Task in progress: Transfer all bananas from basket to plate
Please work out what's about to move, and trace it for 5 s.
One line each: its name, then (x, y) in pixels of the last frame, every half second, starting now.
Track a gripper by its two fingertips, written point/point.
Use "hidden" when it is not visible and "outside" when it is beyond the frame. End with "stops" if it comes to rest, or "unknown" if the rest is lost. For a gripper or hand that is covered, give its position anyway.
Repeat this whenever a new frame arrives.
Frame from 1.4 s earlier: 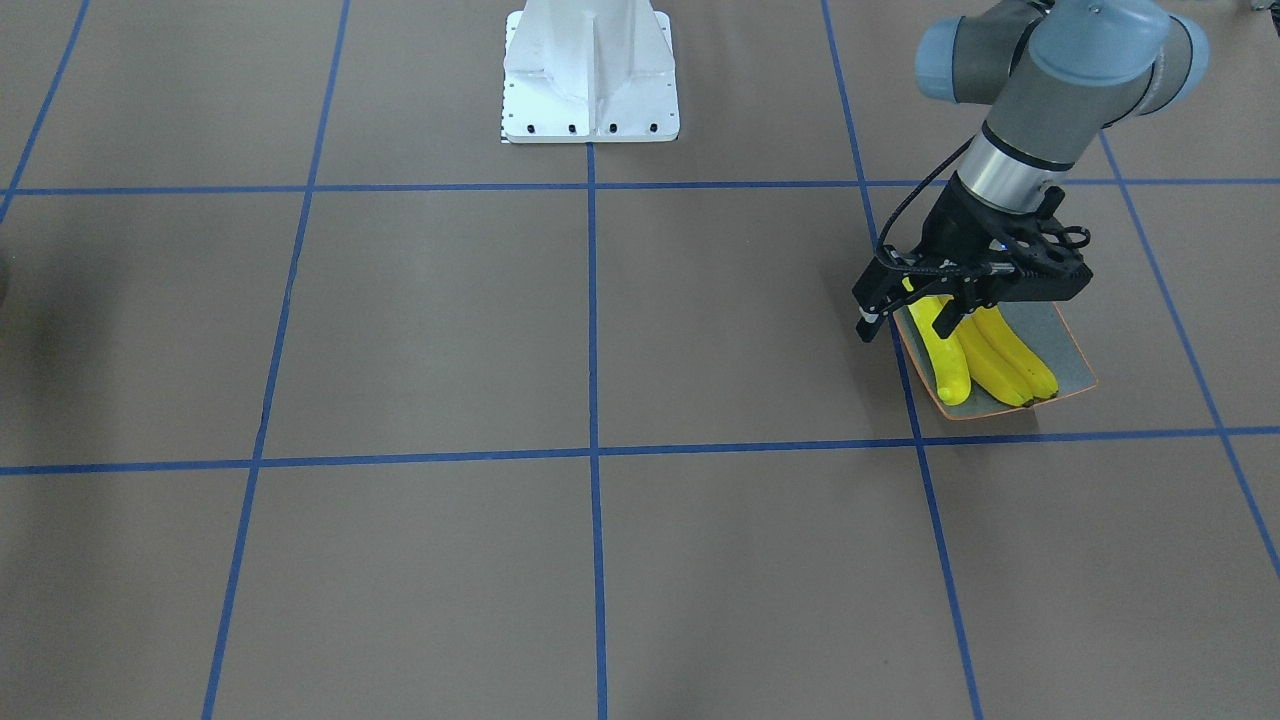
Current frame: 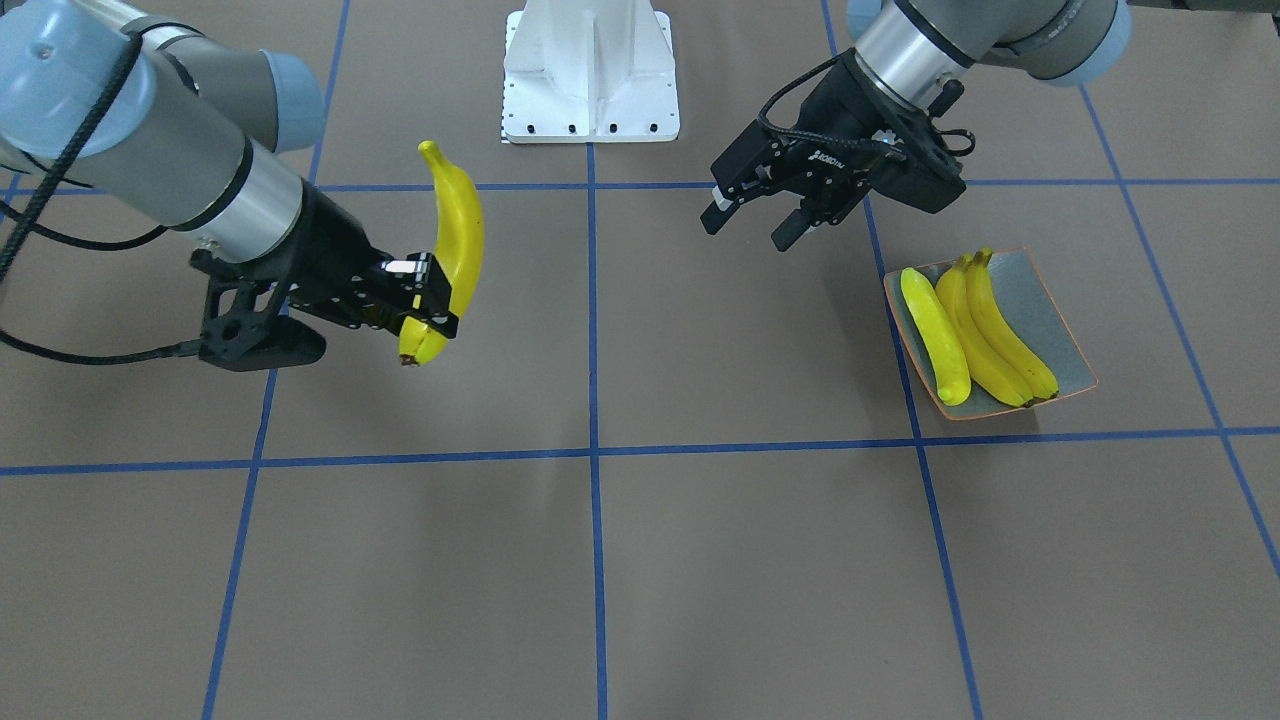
yellow banana: (454, 252) (481, 232) (509, 211) (535, 194) (558, 195) (581, 196) stops
robot's left gripper: (774, 245)/(709, 227) (754, 225)/(690, 200) (748, 220)/(684, 193) (707, 207)/(644, 185) (676, 200)/(614, 185) (657, 209)/(593, 196) (645, 211)/(582, 197) (631, 210)/(567, 195) (615, 204)/(557, 190) (603, 201)/(551, 189) (587, 201)/(557, 194)
robot's right gripper: (453, 331)/(419, 335) (517, 285)/(484, 294) (531, 270)/(499, 281) (552, 270)/(520, 281) (580, 277)/(547, 288) (594, 268)/(560, 279) stops

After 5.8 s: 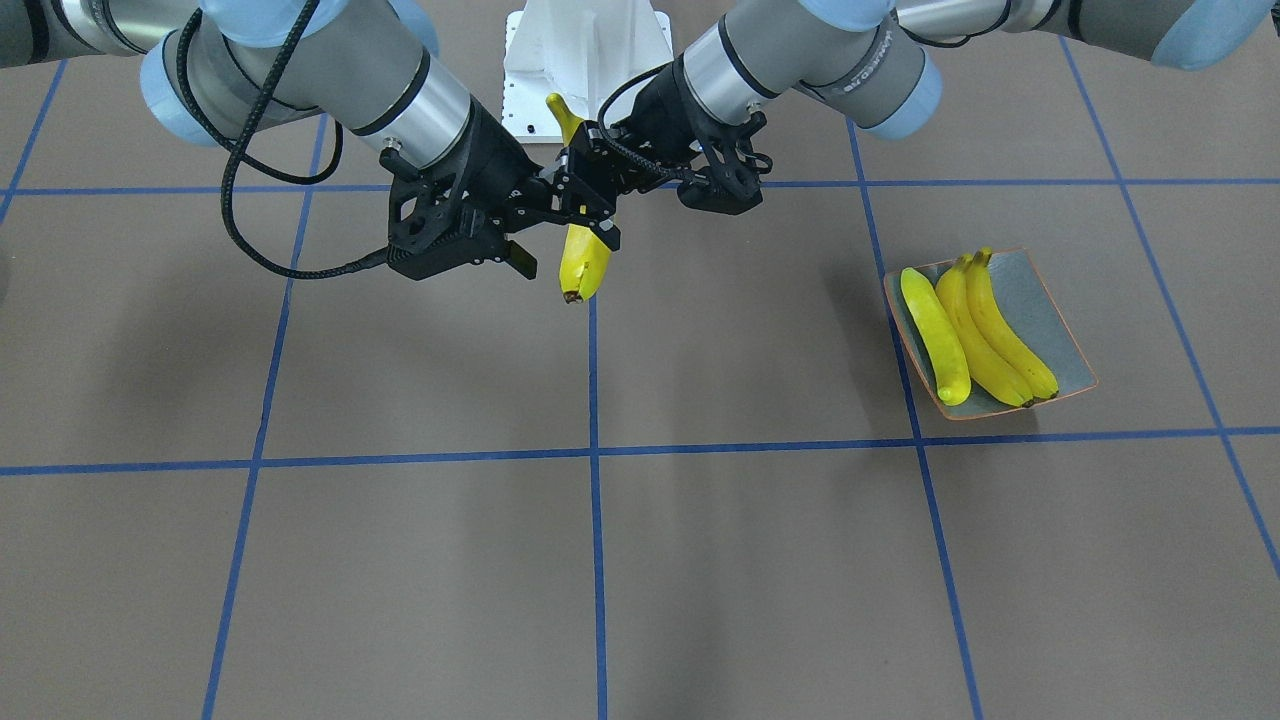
yellow banana: (586, 200) (681, 235) (776, 270) (867, 286) (957, 295) (1047, 303) (1056, 307) (1054, 310) (1048, 315) (1041, 321) (1034, 327)
robot's left gripper: (591, 202)/(563, 198) (604, 210)/(577, 208) (730, 256)/(708, 261) (926, 279)/(911, 289) (1014, 281)/(998, 291) (1034, 285)/(1016, 294) (1038, 289)/(1018, 297) (1038, 293)/(1018, 300) (1039, 298)/(1019, 306) (1032, 303)/(1013, 313) (1035, 293)/(997, 316)
robot's right gripper: (613, 249)/(541, 274) (588, 266)/(510, 287) (484, 333)/(408, 343) (439, 368)/(364, 376) (438, 378)/(363, 384) stops

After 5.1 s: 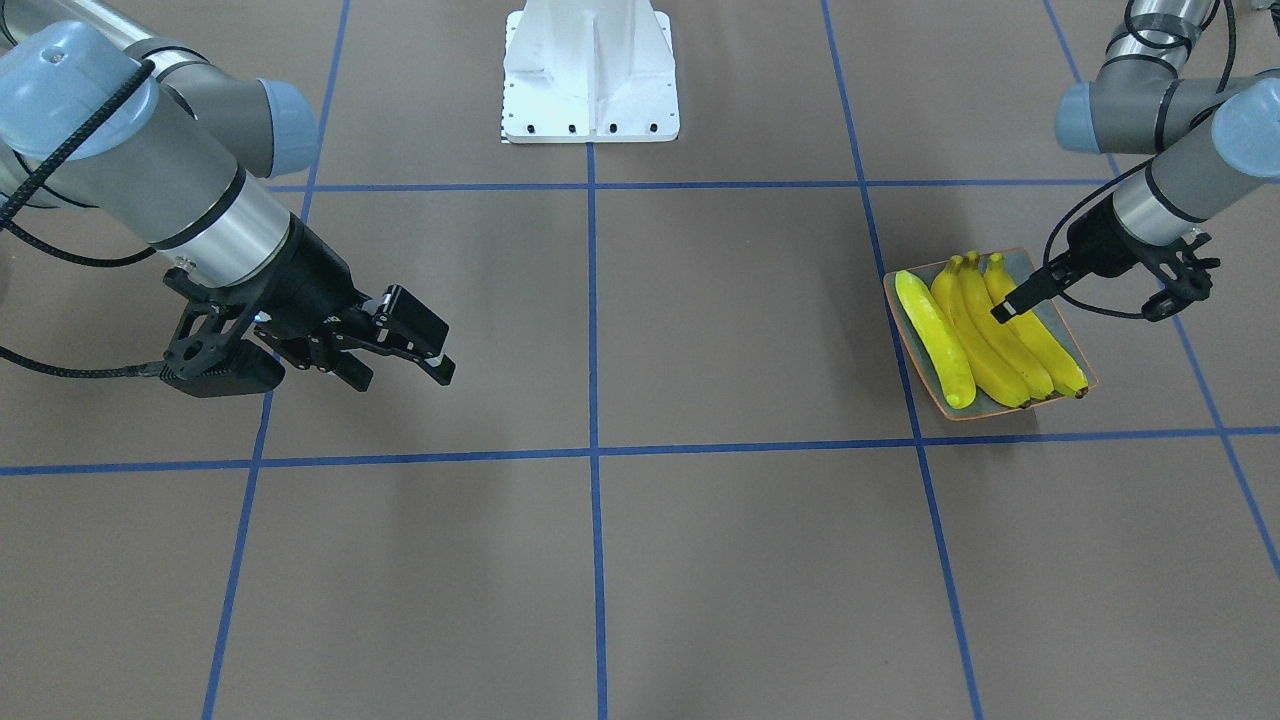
robot's left gripper: (1036, 293)/(996, 316) (1030, 295)/(988, 314) (1110, 315)/(1058, 323) (1242, 321)/(1161, 327) outside/(1264, 293) outside outside outside outside stops
robot's right gripper: (446, 379)/(371, 385) (420, 384)/(345, 389) (222, 425)/(134, 434) outside outside outside outside outside outside stops

